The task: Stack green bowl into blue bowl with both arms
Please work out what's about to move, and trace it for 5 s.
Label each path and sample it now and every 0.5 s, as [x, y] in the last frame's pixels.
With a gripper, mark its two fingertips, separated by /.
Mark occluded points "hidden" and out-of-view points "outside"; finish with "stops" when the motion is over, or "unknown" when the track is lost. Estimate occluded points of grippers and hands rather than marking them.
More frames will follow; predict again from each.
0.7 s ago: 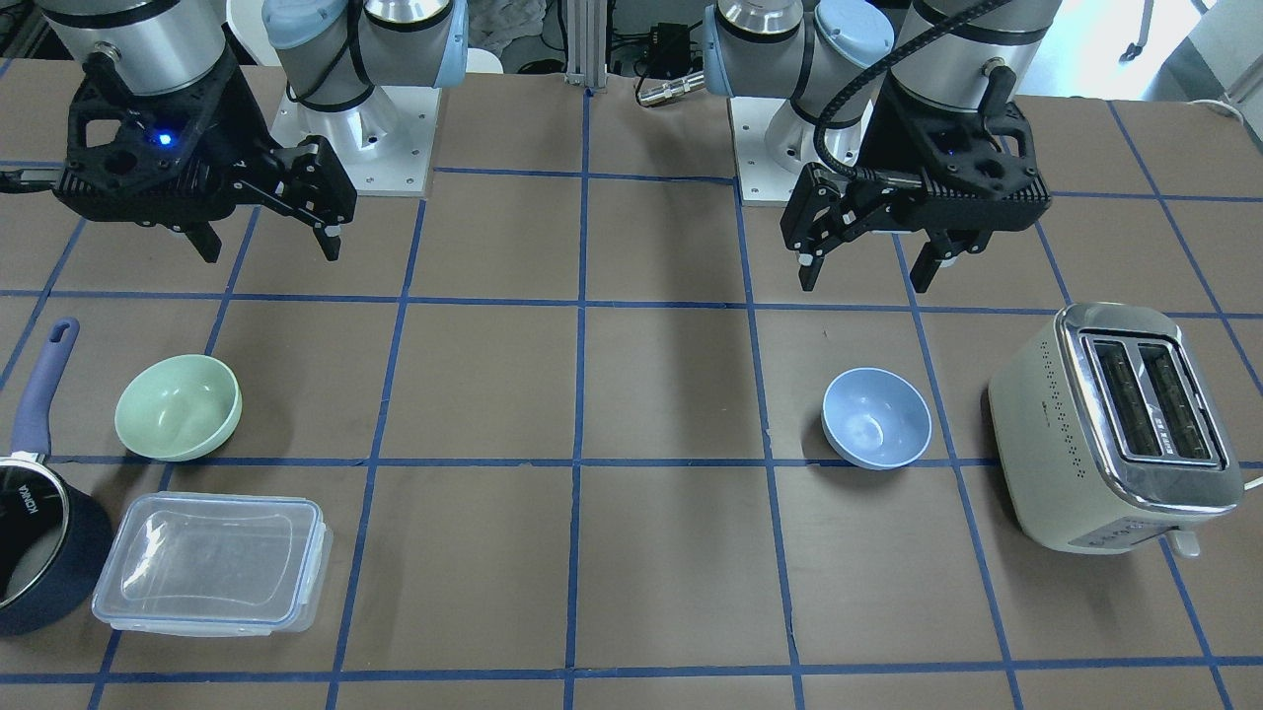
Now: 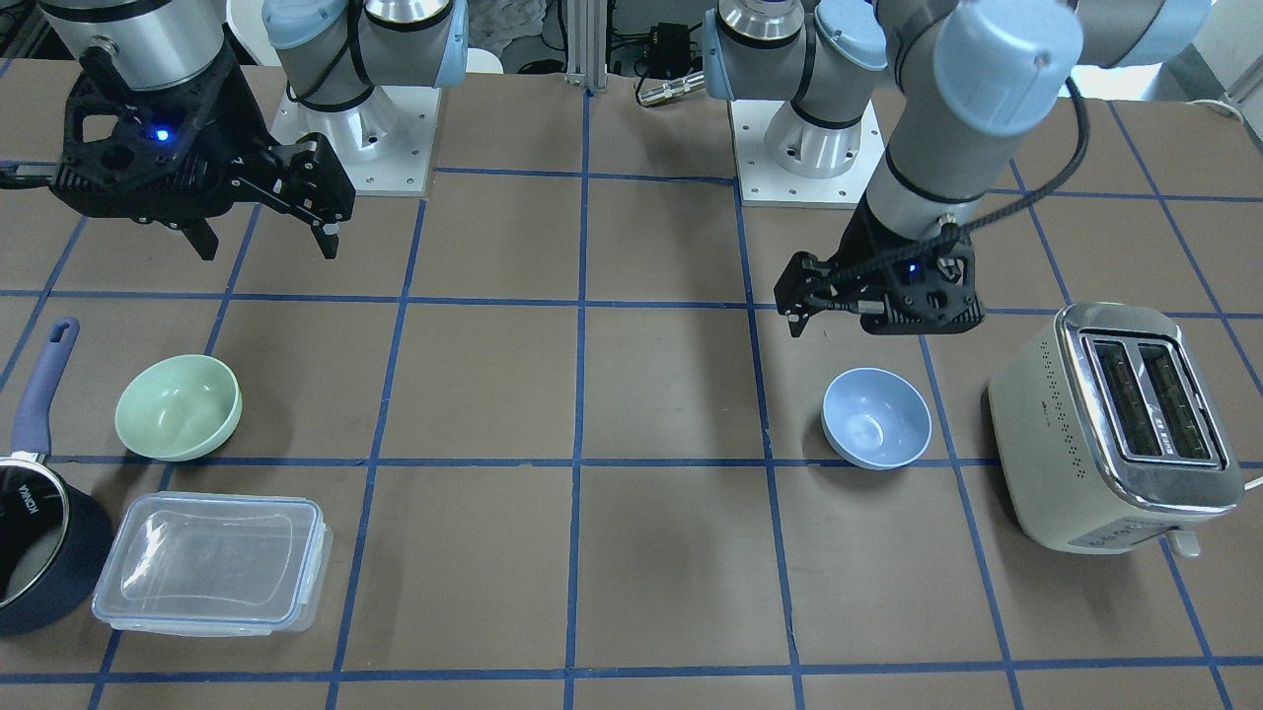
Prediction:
blue bowl: [876, 418] [876, 418] [876, 418] [818, 416] [701, 411] [621, 412] [590, 416] [586, 417] stops
robot's left gripper: [879, 331]/[796, 334] [848, 388]/[778, 393] [844, 415]/[784, 419] [819, 422]/[809, 423] [684, 419]/[681, 420] [555, 419]/[551, 419] [563, 436]/[528, 437] [756, 397]/[668, 392] [892, 291]/[795, 290] [944, 271]/[843, 270] [956, 266]/[854, 264]
robot's right gripper: [329, 250]/[219, 252] [330, 250]/[220, 252] [331, 250]/[222, 252] [331, 250]/[221, 252] [331, 250]/[221, 252] [331, 250]/[221, 252] [325, 253]/[216, 254] [223, 298]/[120, 299] [136, 334]/[49, 330] [163, 357]/[92, 342] [188, 365]/[129, 351]

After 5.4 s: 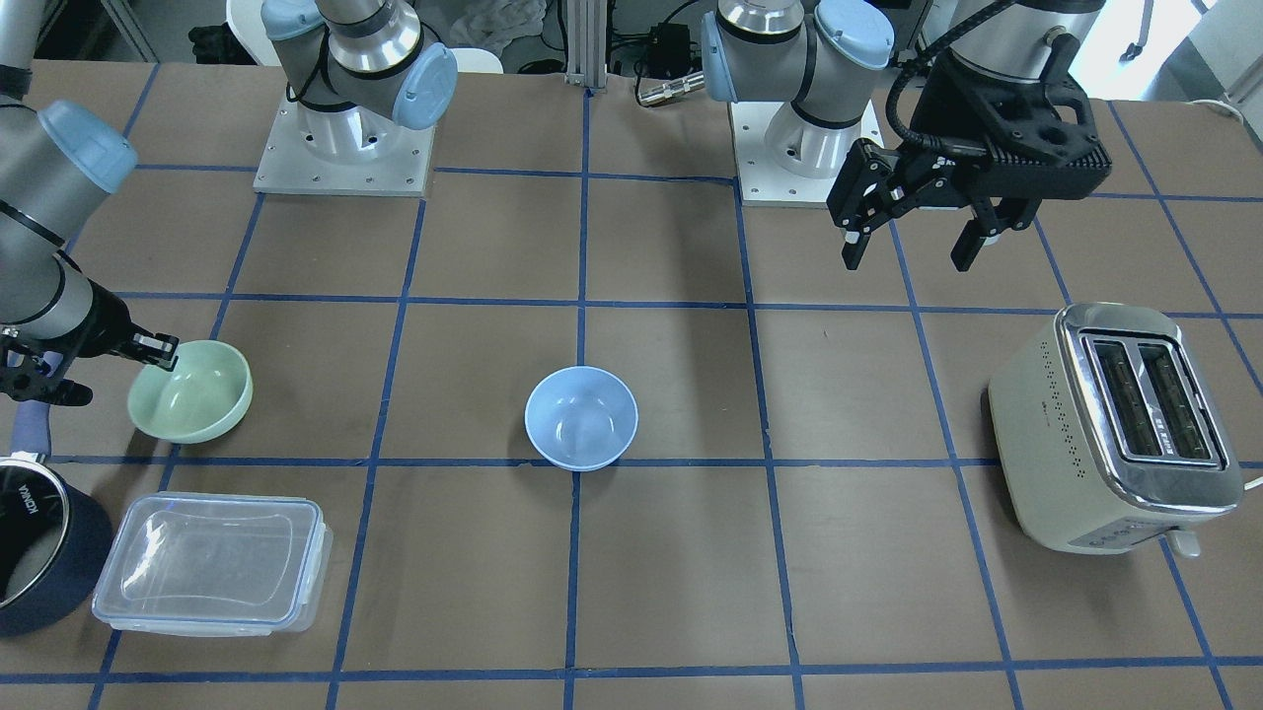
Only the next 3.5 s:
green bowl: [189, 391] [204, 385] [321, 386] [408, 394] [484, 403] [559, 412] [580, 414] [580, 414]
robot's right gripper: [176, 363]/[156, 359] [155, 370]/[151, 369] [251, 376]/[248, 376] [443, 384]/[440, 383] [527, 399]/[523, 398] [541, 405]/[511, 403] [469, 376]/[384, 363] [336, 282]/[232, 268]

